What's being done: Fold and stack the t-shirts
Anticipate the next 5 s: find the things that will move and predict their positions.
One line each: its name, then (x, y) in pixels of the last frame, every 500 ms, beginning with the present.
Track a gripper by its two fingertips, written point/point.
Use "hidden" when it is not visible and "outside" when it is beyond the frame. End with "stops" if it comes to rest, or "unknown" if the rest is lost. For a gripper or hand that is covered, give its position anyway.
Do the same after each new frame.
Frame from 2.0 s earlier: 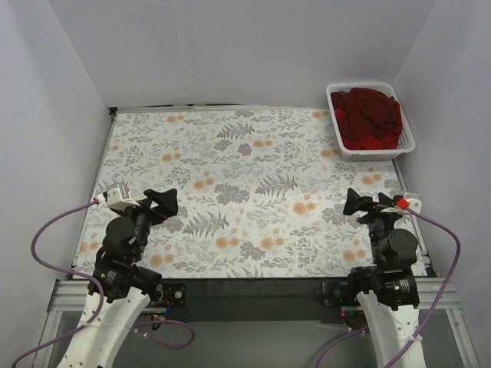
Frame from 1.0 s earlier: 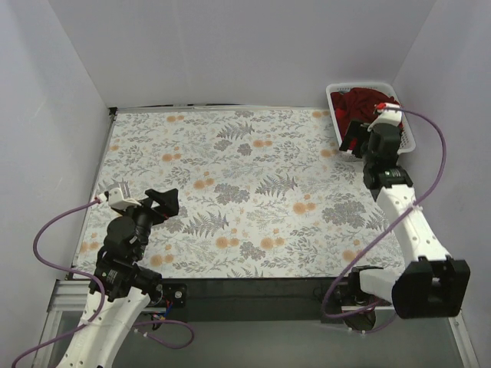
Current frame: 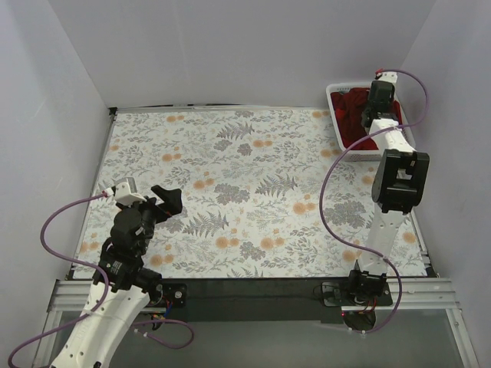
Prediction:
dark red t-shirt: (369, 113) (319, 77) (210, 200) (212, 205) (214, 205) (214, 203) (225, 197) (224, 192) stops
robot's left gripper: (155, 197)/(179, 188) (153, 196)/(177, 188) (154, 197)/(178, 188) (173, 210)/(195, 197) (177, 222)/(192, 209) (177, 200)/(194, 189) (198, 175)/(219, 168) (184, 216)/(204, 206) (190, 231)/(201, 226) (190, 236)/(201, 231) (190, 228)/(192, 227)
robot's right gripper: (376, 111)/(376, 111) (323, 54)/(323, 54) (270, 172)/(280, 166) (271, 210)/(280, 203) (262, 224)/(271, 219) (249, 249)/(257, 243) (215, 268)/(221, 259) (260, 230)/(271, 223) (269, 234)/(281, 227) (275, 222)/(288, 216) (274, 207)/(286, 204)

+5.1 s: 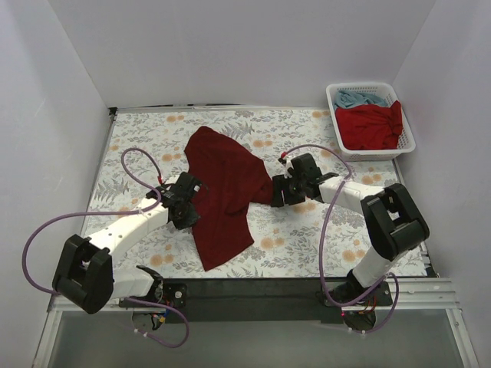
dark red t-shirt: (225, 191) (222, 191) (229, 172) (224, 190) (224, 195) (230, 185) (238, 170) (241, 166) stops
robot's left gripper: (190, 225)/(192, 224) (182, 220)/(183, 219) (145, 175)/(146, 174) (144, 189)/(145, 187) (149, 202)/(150, 201) (150, 204)/(152, 203) (158, 192)/(161, 189) (161, 203)/(171, 195) (165, 209)/(177, 201) stops
robot's right gripper: (271, 204)/(284, 202) (271, 192)/(271, 192) (321, 131)/(321, 131) (320, 197)/(334, 195) (283, 208)/(293, 205) (279, 190)/(288, 188) (300, 153)/(311, 153) (315, 181)/(327, 181) (319, 183)/(332, 184) (321, 184)/(332, 185) (322, 185)/(334, 187)

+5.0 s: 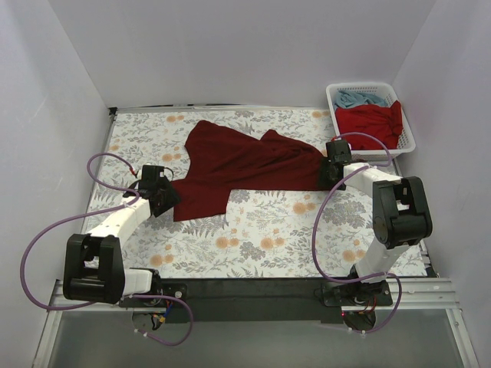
dark red t-shirt: (242, 166) (242, 166) (242, 166) (242, 166) (242, 167) (242, 167) (242, 167) (239, 147) (235, 127) (239, 168) (244, 208)
robot's left gripper: (166, 209)/(177, 201) (166, 209)/(178, 201) (167, 209)/(178, 201) (167, 213)/(179, 206) (172, 218)/(182, 212) (172, 214)/(182, 209) (173, 213)/(182, 209) (173, 207)/(174, 206) (112, 78)/(114, 76) outside (99, 43)/(101, 42)
robot's right gripper: (322, 185)/(334, 187) (325, 184)/(337, 187) (325, 187)/(335, 189) (328, 187)/(328, 187) (327, 189)/(327, 189) (326, 189)/(326, 189) (326, 189)/(326, 189) (326, 192)/(326, 192) (348, 93)/(348, 93) (391, 100)/(391, 100) (358, 101)/(358, 101)

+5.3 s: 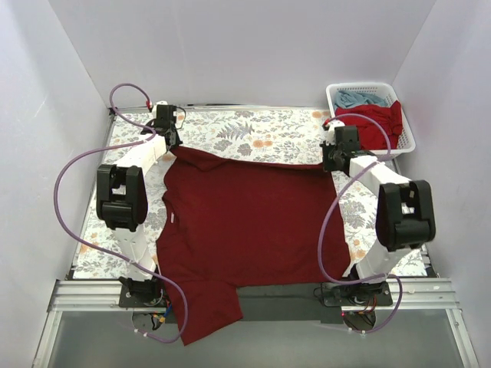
dark red t-shirt: (246, 232) (247, 233) (248, 235) (248, 237) (247, 240) stops
robot's left gripper: (169, 145)/(171, 144) (171, 148)/(173, 147) (167, 166)/(168, 165) (167, 185)/(168, 184) (172, 210)/(174, 209) (174, 211)/(175, 210) (181, 220)/(183, 219) (185, 222)/(186, 220) (183, 230)/(185, 228) (182, 226)/(184, 224) (182, 225)/(184, 223)
robot's right gripper: (327, 165)/(327, 165) (330, 159)/(330, 159) (334, 164)/(334, 164) (337, 181)/(337, 181) (336, 194)/(336, 194) (336, 196)/(336, 196) (336, 196)/(336, 196) (335, 195)/(335, 195) (335, 195)/(336, 195) (339, 198)/(340, 198) (340, 197)/(342, 197)

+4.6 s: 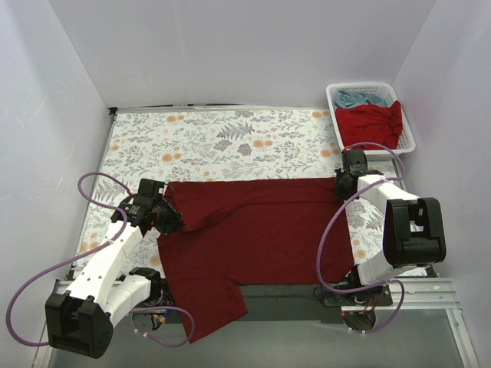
robot's left gripper: (182, 225)/(184, 223) (182, 225)/(184, 223) (182, 224)/(184, 223) (182, 224)/(184, 223) (182, 218)/(184, 217) (182, 187)/(184, 186) (183, 180)/(184, 179) stops
robot's right gripper: (339, 197)/(341, 198) (339, 198)/(345, 199) (337, 185)/(340, 186) (337, 196)/(340, 196) (308, 185)/(312, 185) (237, 202)/(239, 200) (215, 208)/(216, 206) (209, 214)/(211, 211) stops

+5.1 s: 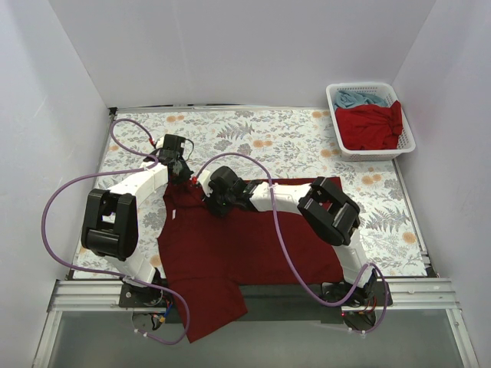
robot's left gripper: (185, 179)/(186, 178) (185, 179)/(187, 178) (182, 177)/(184, 176) (185, 212)/(186, 211) (186, 239)/(187, 238) (184, 242)/(186, 241) (183, 243)/(186, 241) (164, 208)/(174, 198) (165, 189)/(172, 183) (162, 188)/(163, 187) (161, 184)/(167, 179)
robot's right gripper: (211, 210)/(213, 207) (212, 209)/(212, 209) (212, 205)/(212, 205) (226, 222)/(226, 222) (231, 225)/(231, 225) (235, 228)/(235, 228) (234, 235)/(234, 230) (271, 191)/(277, 186) (315, 183)/(322, 183) (326, 186)/(333, 188) (321, 182)/(328, 183)

